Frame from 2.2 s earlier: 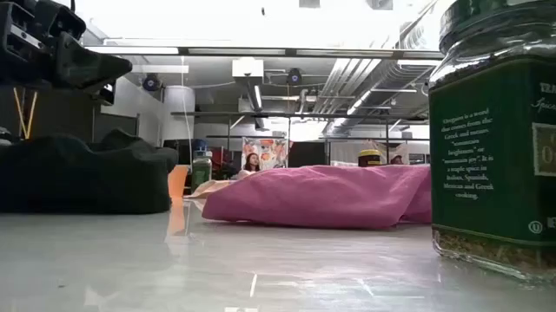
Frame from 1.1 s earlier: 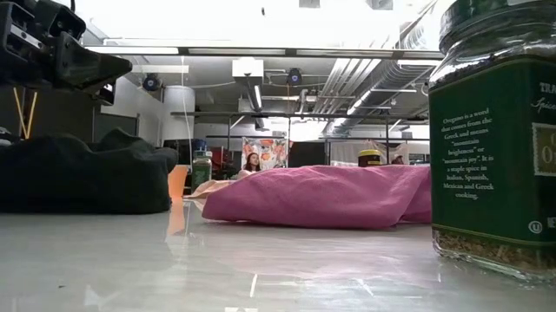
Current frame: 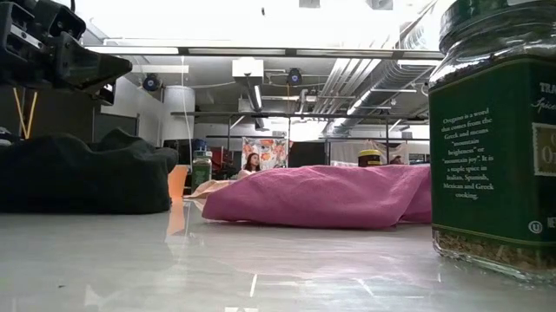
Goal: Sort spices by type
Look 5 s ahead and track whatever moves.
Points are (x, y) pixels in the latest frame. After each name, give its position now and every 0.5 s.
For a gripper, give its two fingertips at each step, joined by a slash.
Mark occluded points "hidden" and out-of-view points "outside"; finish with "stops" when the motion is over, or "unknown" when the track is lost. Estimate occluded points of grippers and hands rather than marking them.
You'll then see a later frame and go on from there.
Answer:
robot's right gripper: (451, 72)/(451, 72) (451, 72)/(451, 72) (441, 60)/(441, 61) (404, 62)/(404, 62) (354, 122)/(358, 124) (356, 133)/(371, 138) (359, 147)/(371, 152) (363, 151)/(374, 154) (360, 155)/(371, 158) (357, 145)/(368, 149) (362, 150)/(373, 154)

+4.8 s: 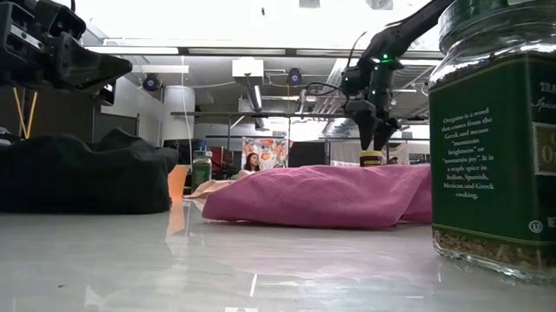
yellow-lidded spice jar: (371, 172) (371, 172) (371, 172) (385, 169) (399, 166) (407, 168) stops
robot's right gripper: (364, 150)/(375, 153) (364, 155)/(375, 158) (365, 166)/(375, 168) (363, 131)/(370, 135) (408, 143)/(419, 145) (401, 164)/(414, 165) (401, 163)/(422, 165) (424, 131)/(443, 136) outside/(403, 38) outside outside

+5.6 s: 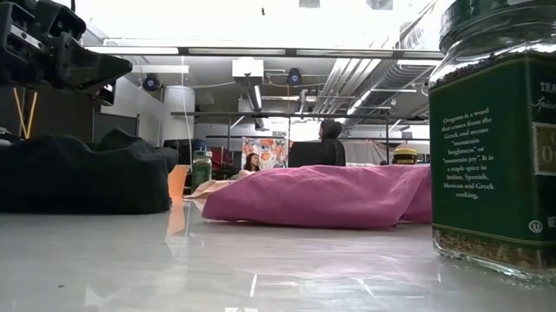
yellow-lidded spice jar: hidden hidden hidden hidden (434, 124) hidden hidden (423, 174) stops
robot's left gripper: (130, 67)/(130, 67) (130, 67)/(130, 67) (130, 67)/(130, 67) (130, 67)/(130, 67) (130, 67)/(130, 67) (130, 67)/(130, 67) (130, 67)/(130, 67) (130, 67)/(130, 67) (130, 67)/(130, 67) (130, 60)/(130, 60) outside
robot's right gripper: outside outside outside outside (397, 110)/(409, 108) (430, 145)/(444, 143) (411, 168)/(427, 168) (409, 164)/(434, 163) (372, 92)/(393, 103) (337, 30)/(352, 59) (336, 12)/(351, 46)

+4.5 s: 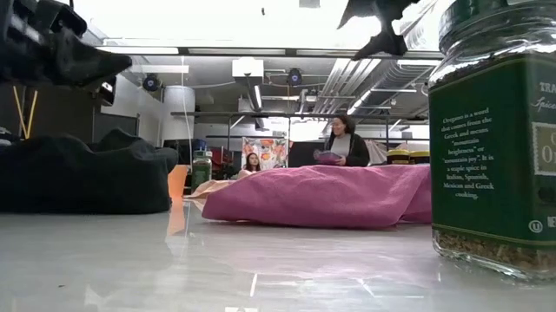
brown spice jar with yellow lid: hidden hidden hidden hidden hidden hidden hidden hidden hidden (193, 52) (280, 61)
robot's left gripper: (130, 60)/(130, 60) outside outside outside outside outside outside outside outside (195, 45)/(192, 31) (273, 59)/(276, 50)
robot's right gripper: (337, 30)/(352, 59) (336, 12)/(351, 46) (358, 27)/(367, 56) (366, 31)/(370, 59) (364, 37)/(370, 61) (363, 36)/(369, 61) (362, 36)/(369, 61) (362, 37)/(369, 61) (364, 35)/(369, 60) (382, 15)/(378, 46) (313, 20)/(319, 44)

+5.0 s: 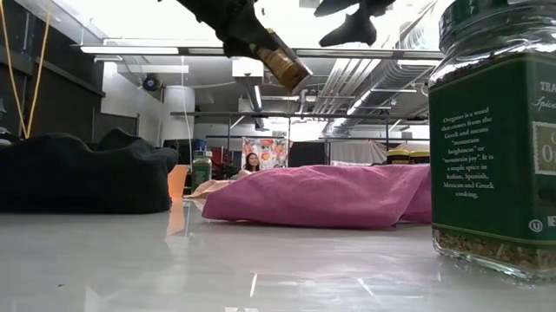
brown spice jar with yellow lid: (280, 61) (305, 64) (315, 64) (351, 85) (414, 111) hidden hidden hidden hidden hidden hidden
robot's left gripper: (273, 59)/(276, 50) (295, 65)/(299, 54) (298, 60)/(303, 49) (267, 80)/(274, 66) (258, 85)/(268, 66) (261, 84)/(269, 64) (262, 83)/(270, 63) (262, 83)/(270, 63) (262, 84)/(270, 63) (261, 86)/(269, 66) (259, 89)/(268, 69)
robot's right gripper: (313, 20)/(319, 44) (304, 69)/(313, 74) (310, 78)/(315, 78) (361, 107)/(365, 106) (412, 135)/(429, 139) (408, 165)/(427, 167) (404, 172)/(431, 175) (402, 162)/(431, 171) (400, 153)/(423, 159) (397, 179)/(421, 179) (402, 186)/(426, 185)

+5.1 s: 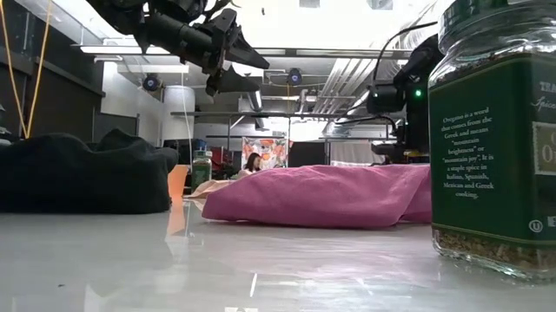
yellow-lidded spice jar: (396, 172) hidden (396, 172) hidden hidden hidden hidden (382, 172) stops
yellow-lidded spice jar: (420, 175) hidden (420, 175) hidden hidden hidden hidden (407, 174) (407, 174) hidden (405, 174)
robot's right gripper: (403, 188)/(428, 188) (417, 198)/(438, 197) (422, 138)/(441, 138) (414, 152)/(432, 152) (406, 168)/(424, 166) (396, 169)/(424, 166) (381, 140)/(407, 148) (402, 150)/(433, 158) (399, 180)/(431, 186) (405, 192)/(433, 196) (423, 137)/(440, 137)

